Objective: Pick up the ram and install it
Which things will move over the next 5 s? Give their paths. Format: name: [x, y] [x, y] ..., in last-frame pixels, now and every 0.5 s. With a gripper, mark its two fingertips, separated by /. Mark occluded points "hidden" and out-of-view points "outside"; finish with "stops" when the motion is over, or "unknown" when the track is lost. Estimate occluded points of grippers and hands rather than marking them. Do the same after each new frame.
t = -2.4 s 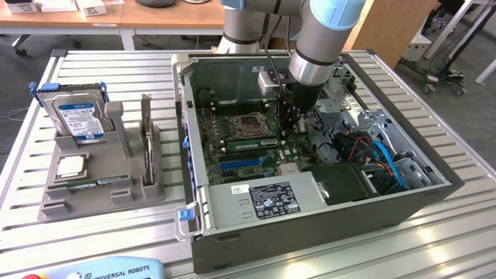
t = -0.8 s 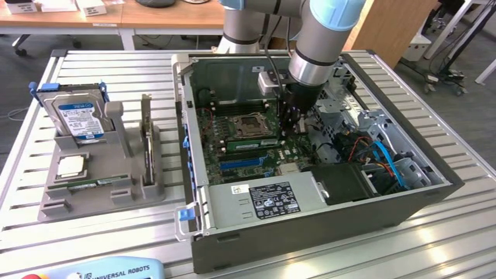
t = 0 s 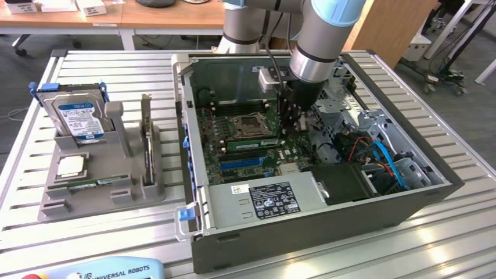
gripper: [281, 136]/[281, 136] [282, 134]/[282, 135] [282, 133]/[282, 133] [283, 133]/[283, 133] [282, 133]/[282, 133] [276, 134]/[276, 134] [268, 135]/[268, 135] [260, 136]/[260, 136] [253, 137]/[253, 137] [248, 137]/[248, 137] [248, 137]/[248, 137]

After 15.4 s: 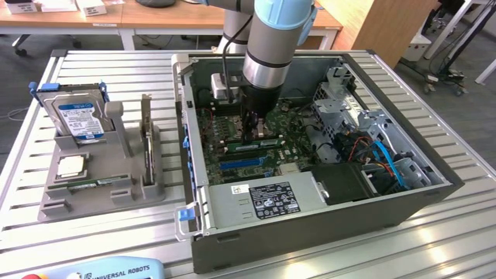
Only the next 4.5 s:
gripper: [246, 143]/[246, 143] [246, 143]/[246, 143] [246, 143]/[246, 143] [246, 141]/[246, 141] [246, 139]/[246, 139] [247, 137]/[247, 137] [247, 134]/[247, 134] [248, 131]/[248, 131] stops

